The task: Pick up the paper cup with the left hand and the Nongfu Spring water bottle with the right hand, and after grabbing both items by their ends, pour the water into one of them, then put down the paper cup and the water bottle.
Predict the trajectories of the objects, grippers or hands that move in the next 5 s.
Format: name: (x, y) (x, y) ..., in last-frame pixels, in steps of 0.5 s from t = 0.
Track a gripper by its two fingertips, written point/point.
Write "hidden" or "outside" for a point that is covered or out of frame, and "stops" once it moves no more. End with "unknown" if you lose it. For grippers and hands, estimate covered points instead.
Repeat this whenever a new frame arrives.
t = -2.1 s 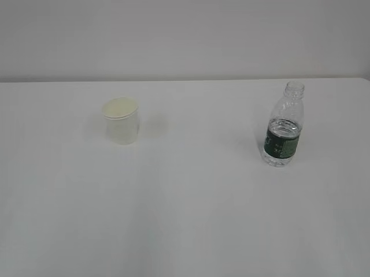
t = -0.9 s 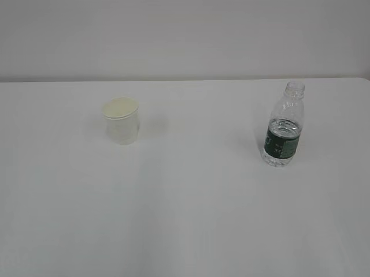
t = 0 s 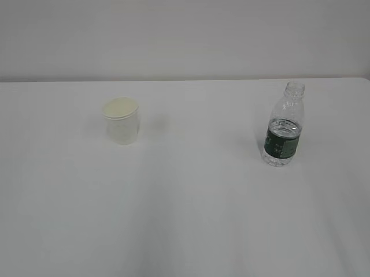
robot's left gripper: outside outside outside outside outside/(23, 88) (44, 120)/(67, 126) (68, 161)/(92, 170) (68, 158)/(95, 167) (70, 139)/(98, 147) (81, 148)/(107, 155) (84, 147)/(109, 153)
robot's right gripper: outside outside outside outside (353, 85)/outside (330, 133)/(364, 130) (306, 189)/(338, 185) (290, 167)/(323, 162) (276, 150)/(308, 145) (269, 146)/(299, 141) (264, 142)/(294, 138)

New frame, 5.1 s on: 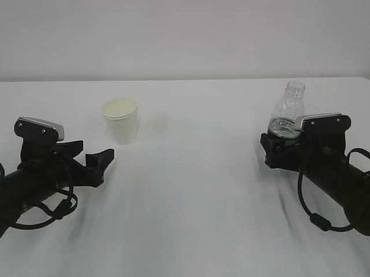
clear water bottle with green label: (284, 126) (284, 126) (284, 126) (285, 125) (286, 125) (286, 124) (290, 120) (299, 119) (300, 122) stops
robot's left gripper: (84, 147)/(109, 153) (84, 147)/(109, 153) (84, 147)/(109, 153) (84, 147)/(109, 153) (84, 147)/(109, 153) (84, 147)/(109, 153) (84, 147)/(109, 153) (89, 148)/(114, 156) (96, 138)/(121, 147) (104, 125)/(130, 134) (108, 129)/(134, 137)
robot's right gripper: (263, 141)/(293, 137) (261, 141)/(290, 138) (261, 137)/(287, 134) (262, 137)/(282, 134) (263, 137)/(281, 135) (263, 137)/(280, 135) (267, 132)/(285, 129) (274, 133)/(293, 129) stops

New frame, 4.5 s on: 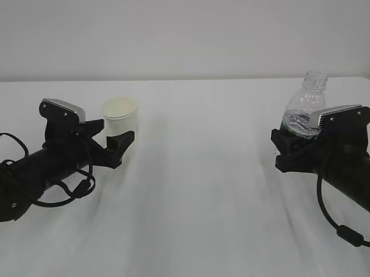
white paper cup: (121, 120) (122, 119) (123, 119) (124, 118) (124, 118) (124, 118) (125, 118) (125, 118) (127, 117) (134, 123) (145, 132)
robot's left gripper: (104, 126)/(130, 135) (109, 129)/(134, 138) (106, 128)/(131, 135) (104, 124)/(129, 130) (110, 123)/(134, 129) (113, 117)/(137, 123) (117, 116)/(140, 123) (118, 115)/(140, 121) (123, 116)/(139, 121) (124, 110)/(140, 116) (135, 117)/(150, 126)

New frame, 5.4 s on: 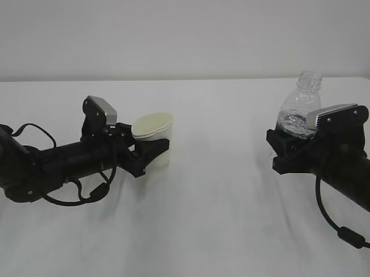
white paper cup: (154, 140) (177, 152) (203, 159) (209, 166) (217, 173) (228, 173) (231, 173) (242, 177) (250, 179) stops
clear water bottle with green label: (297, 123) (302, 118) (318, 124) (338, 127) (344, 127) (337, 124) (331, 112) (325, 115) (321, 118) (322, 117) (320, 119)
robot's left gripper: (154, 133)/(166, 143) (179, 143)/(188, 155) (208, 149)/(217, 163) (212, 156)/(220, 171) (221, 164)/(229, 181) (231, 164)/(239, 181) (233, 163)/(241, 180) (252, 171)/(260, 190) stops
robot's right gripper: (270, 135)/(289, 130) (274, 132)/(293, 126) (285, 137)/(306, 131) (302, 136)/(324, 130) (306, 146)/(329, 140) (302, 140)/(325, 134) (301, 130)/(324, 122) (304, 140)/(324, 126) (312, 141)/(330, 122) (320, 136)/(334, 114) (321, 135)/(334, 111)

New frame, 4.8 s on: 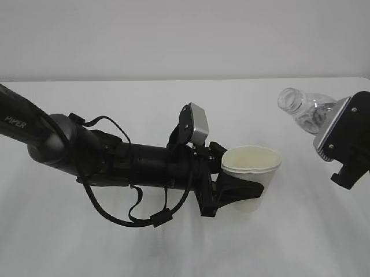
white paper cup: (250, 177) (251, 178) (252, 178) (252, 178) (252, 178) (253, 179) (259, 183) (259, 180) stops
clear water bottle with green label: (321, 117) (318, 122) (317, 123) stops
robot's left gripper: (252, 168)/(261, 187) (254, 170)/(263, 189) (254, 170)/(263, 189) (254, 170)/(263, 189) (254, 170)/(263, 189) (254, 170)/(263, 189) (262, 175)/(271, 195) (260, 171)/(270, 191) stops
robot's right gripper: (322, 133)/(335, 110) (322, 135)/(332, 111) (324, 135)/(332, 110) (326, 128)/(334, 104) (327, 128)/(333, 103) (328, 128)/(333, 103) (328, 127)/(332, 102) (329, 127)/(332, 102) (329, 126)/(332, 101) stops

